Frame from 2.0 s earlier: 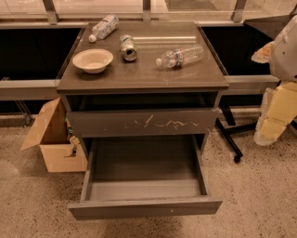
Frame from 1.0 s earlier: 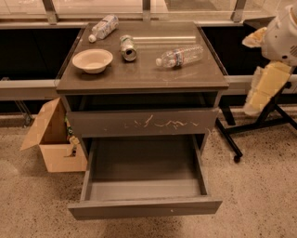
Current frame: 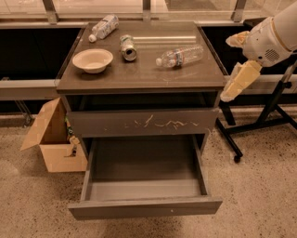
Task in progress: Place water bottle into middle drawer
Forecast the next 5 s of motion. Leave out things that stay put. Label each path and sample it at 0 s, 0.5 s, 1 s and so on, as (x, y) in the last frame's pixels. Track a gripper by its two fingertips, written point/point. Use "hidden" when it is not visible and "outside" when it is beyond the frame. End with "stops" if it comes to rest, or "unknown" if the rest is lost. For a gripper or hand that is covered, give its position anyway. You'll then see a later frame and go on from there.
robot gripper with yellow padded fingers: (225, 99)/(227, 42) (215, 90)/(220, 35) (205, 81)/(213, 29) (197, 75)/(208, 25) (191, 74)/(205, 26) (185, 74)/(202, 28) (181, 72)/(199, 28) (179, 71)/(197, 28) (177, 71)/(194, 30) (172, 66)/(184, 40) (174, 60)/(182, 42)

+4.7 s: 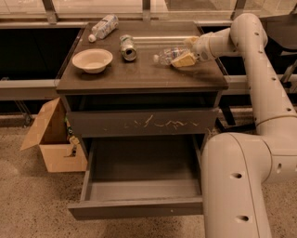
clear plastic water bottle with red-striped label: (179, 55) (177, 54) (174, 54) (172, 55) (171, 56) (170, 57) (169, 62) (168, 68) (163, 73) (156, 88) (155, 92)
robot gripper with yellow padded fingers: (173, 64)/(184, 41) (174, 58)/(182, 43) (174, 55)/(179, 44) (174, 54)/(176, 45) (173, 55)/(175, 46) (172, 55)/(174, 46) (171, 59)/(173, 50) (170, 64)/(171, 55) (167, 69)/(167, 60) (159, 84)/(159, 75) (157, 87)/(157, 78)

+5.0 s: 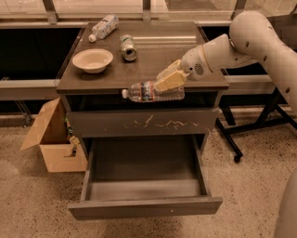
clear plastic water bottle with red-striped label: (155, 92) (148, 112) (144, 137) (142, 155) (143, 160) (150, 170) (155, 175) (159, 178) (163, 181) (168, 185) (173, 189)
robot gripper with yellow padded fingers: (157, 87)/(157, 78) (148, 108)/(149, 98) (143, 133)/(144, 122) (141, 151)/(142, 140) (141, 157)/(142, 147) (146, 167)/(147, 158) (151, 173)/(152, 164) (155, 176)/(156, 167) (156, 178)/(159, 165) (157, 181)/(163, 162) (159, 183)/(166, 159)

